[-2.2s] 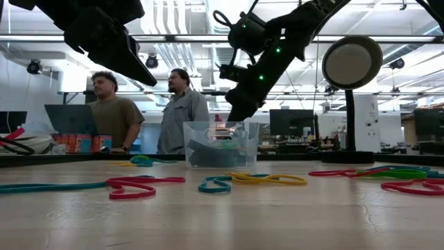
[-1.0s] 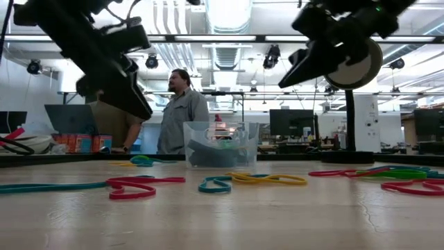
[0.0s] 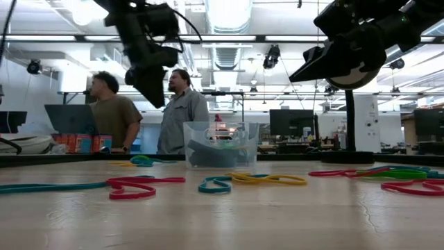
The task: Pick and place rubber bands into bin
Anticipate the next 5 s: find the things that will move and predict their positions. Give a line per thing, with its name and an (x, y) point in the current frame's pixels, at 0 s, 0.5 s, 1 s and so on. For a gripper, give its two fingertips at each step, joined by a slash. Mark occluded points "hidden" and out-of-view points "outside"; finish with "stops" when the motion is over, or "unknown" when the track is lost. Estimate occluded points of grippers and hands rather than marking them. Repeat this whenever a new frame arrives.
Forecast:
robot's left gripper: (160, 108)/(164, 107) (165, 126)/(169, 127) (160, 133)/(165, 135) (157, 140)/(159, 141) (157, 143)/(158, 144) (154, 143)/(156, 143) (158, 139)/(156, 138) (159, 144)/(158, 145) (147, 155)/(148, 156) (151, 158)/(152, 160) (151, 164)/(152, 166)
robot's right gripper: (295, 80)/(290, 80) (297, 84)/(293, 85) (298, 86)/(294, 87) (298, 87)/(295, 87) (299, 87)/(295, 87) (299, 87)/(295, 88) (298, 87)/(296, 88) stops

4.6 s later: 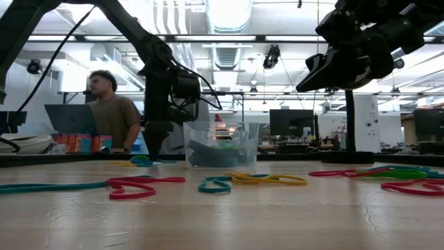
teal rubber band: (151, 160) (153, 160) (156, 153) (155, 130) (142, 123) (128, 154) (125, 162) (125, 164) (143, 151) (174, 129) (204, 106)
teal rubber band: (144, 161) (144, 161) (151, 153) (153, 129) (140, 123) (124, 155) (121, 163) (122, 165) stops
robot's left gripper: (152, 159)/(153, 161) (152, 163)/(152, 165) (153, 154)/(153, 154) (163, 108)/(163, 108) (142, 116)/(142, 116) (127, 144)/(127, 144) (127, 151)/(124, 150) (126, 150)/(126, 150) (140, 120)/(140, 120) (163, 48)/(163, 48) (204, 47)/(204, 47)

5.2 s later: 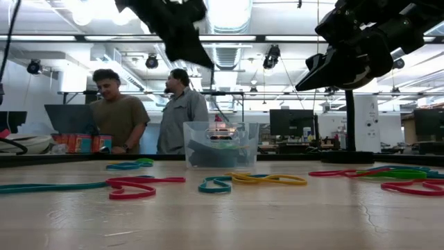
teal rubber band: (216, 97) (213, 114) (215, 139) (216, 145) stops
robot's left gripper: (213, 69)/(213, 69) (217, 88)/(217, 88) (185, 101)/(187, 101) (153, 116)/(158, 116) (159, 135)/(166, 135) (160, 144)/(167, 144) (162, 143)/(170, 143) (185, 103)/(190, 100) (144, 37)/(143, 33) (142, 80)/(142, 79) (153, 113)/(154, 112)
robot's right gripper: (299, 89)/(297, 90) (300, 90)/(297, 90) (300, 90)/(297, 90) (300, 89)/(297, 90) (300, 90)/(297, 90) (302, 94)/(300, 94) (302, 94)/(299, 94) (296, 80)/(293, 81) (290, 69)/(288, 70) (295, 78)/(292, 79) (297, 83)/(294, 83)

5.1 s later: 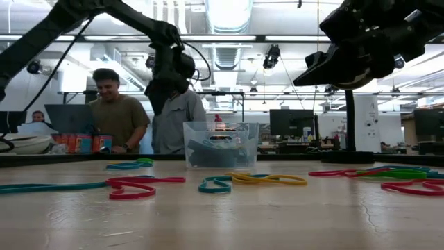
robot's left gripper: (156, 115)/(158, 114) (177, 100)/(181, 97) (209, 84)/(215, 79) (178, 105)/(184, 105) (169, 55)/(174, 56) outside outside outside outside outside (112, 2)/(112, 1)
robot's right gripper: (298, 84)/(295, 84) (302, 92)/(299, 92) (304, 95)/(301, 95) (316, 99)/(311, 99) (293, 47)/(289, 47) (213, 51)/(211, 52) (169, 85)/(169, 86) (171, 101)/(171, 102) (170, 73)/(170, 75) (226, 7)/(223, 11) outside

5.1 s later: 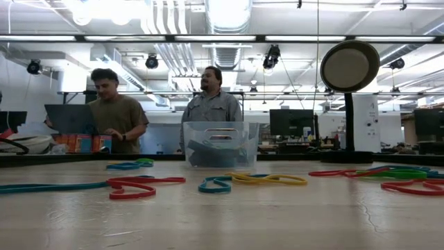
robot's left gripper: (118, 4)/(117, 3) (137, 53)/(136, 53) (138, 94)/(137, 93) (139, 103)/(139, 101) (139, 78)/(141, 74) (173, 91)/(179, 88) (175, 123)/(181, 121) (171, 131)/(178, 130) (177, 128)/(185, 127) (181, 131)/(188, 129) (157, 151)/(164, 151)

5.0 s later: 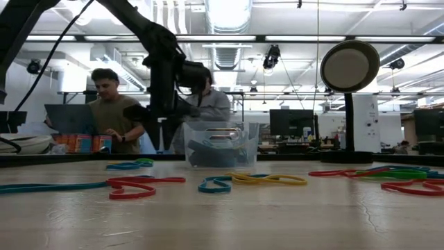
robot's left gripper: (157, 151)/(164, 151) (140, 160)/(147, 161) (144, 163)/(151, 164) (144, 161)/(158, 162) (150, 152)/(164, 153) (149, 151)/(163, 154) (148, 153)/(164, 154) (148, 154)/(164, 154) (145, 163)/(161, 163) (146, 161)/(160, 160) (150, 161)/(155, 160)

